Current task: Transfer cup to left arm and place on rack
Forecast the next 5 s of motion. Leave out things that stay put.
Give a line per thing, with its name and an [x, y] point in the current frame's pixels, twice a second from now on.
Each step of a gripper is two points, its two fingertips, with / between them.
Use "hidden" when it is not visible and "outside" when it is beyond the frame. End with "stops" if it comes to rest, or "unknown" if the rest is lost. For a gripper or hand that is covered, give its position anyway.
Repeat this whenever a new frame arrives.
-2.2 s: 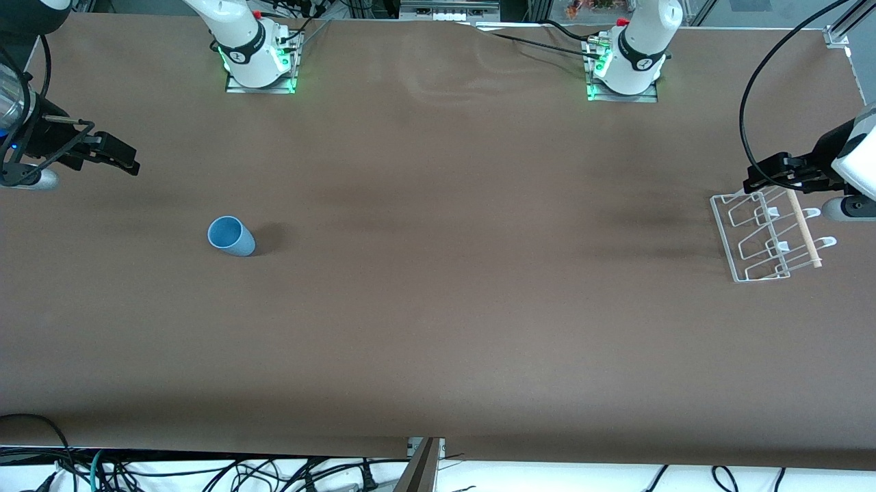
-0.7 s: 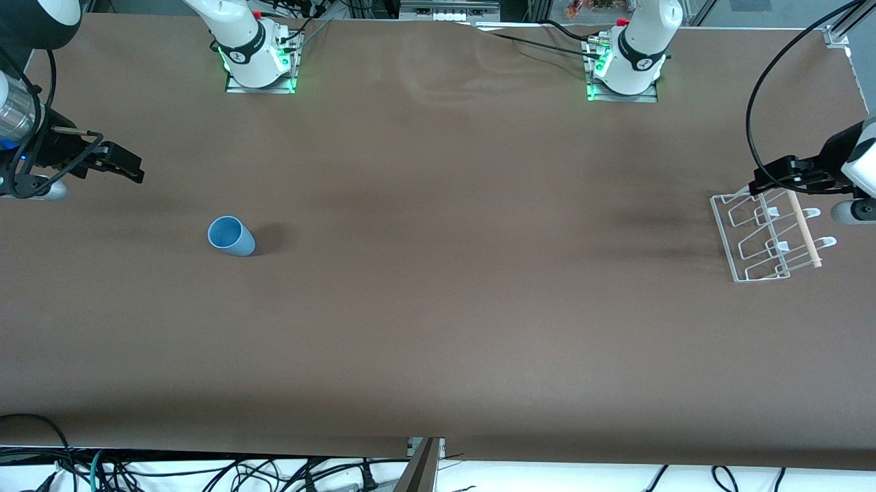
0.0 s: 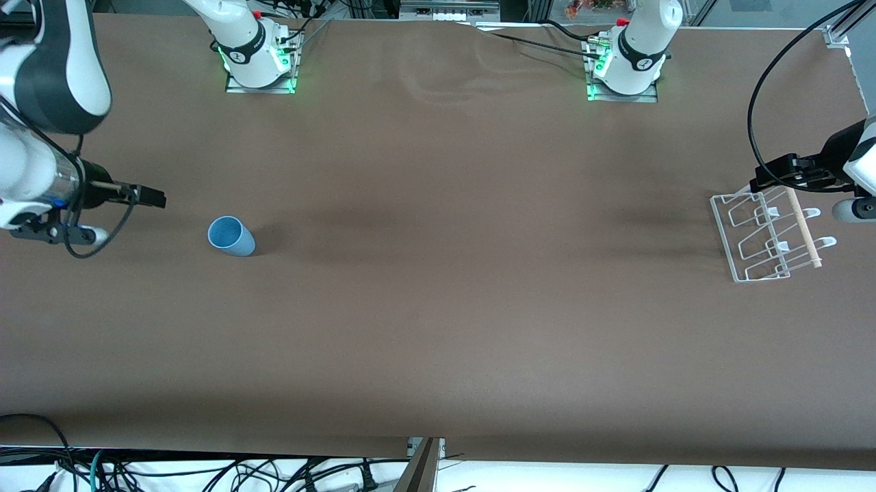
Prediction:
blue plastic cup: [231, 236] [231, 236] [231, 236] [229, 238] [240, 239] [310, 229] [399, 217] [456, 213] [486, 198] [493, 195] [497, 193]
robot's left gripper: [752, 187]/[805, 185] [726, 182]/[776, 187] [687, 163]/[724, 197] [631, 167]/[652, 214] [604, 180]/[619, 229] [577, 184]/[588, 233] [539, 194]/[548, 239] [513, 187]/[520, 230] [500, 181]/[506, 223] [490, 179]/[500, 221] [489, 188]/[498, 221]
robot's right gripper: [116, 197]/[161, 203] [153, 225]/[193, 229] [182, 233]/[218, 237] [207, 237]/[216, 238] [213, 240]/[215, 240] [295, 232]/[296, 232] [385, 221]/[387, 221] [438, 219]/[440, 218] [471, 205]/[473, 204] [480, 198]/[481, 197] [480, 197]/[482, 196]

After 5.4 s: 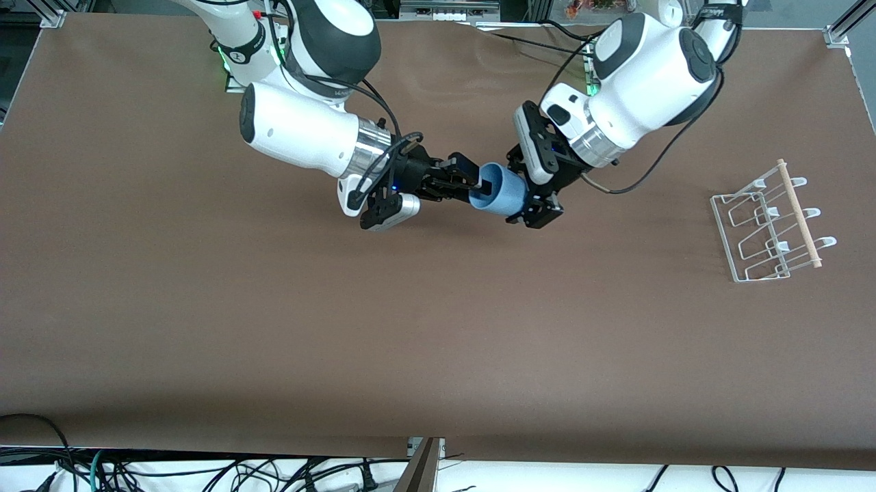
blue plastic cup: [501, 191] [586, 212] [689, 220] hidden hidden hidden [795, 164] [784, 172] [767, 180] [751, 186] hidden
robot's left gripper: [499, 189]/[508, 223] [587, 203]/[598, 237] [696, 206]/[711, 238] [775, 157]/[794, 187] [807, 139]/[821, 171] [812, 143]/[822, 173] [801, 153]/[809, 182] [790, 160]/[797, 188] [779, 170]/[784, 197] [781, 175]/[792, 209] [787, 178]/[826, 204]
robot's right gripper: [473, 197]/[490, 190] [417, 208]/[451, 193] [301, 225]/[339, 218] [195, 236]/[240, 237] [97, 207]/[152, 209] [61, 174]/[113, 180] [80, 169]/[132, 173] [83, 163]/[135, 166] stops

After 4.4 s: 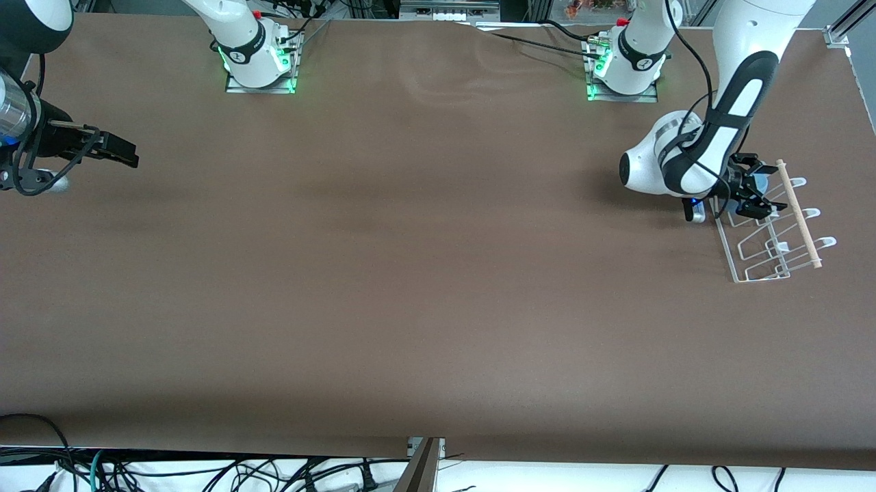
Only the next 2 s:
blue plastic cup: [751, 186] hidden [736, 202] stops
robot's left gripper: [778, 172]/[787, 206] [787, 177]/[819, 205] [787, 185]/[849, 201] [728, 188]/[788, 194] [720, 194]/[770, 187]

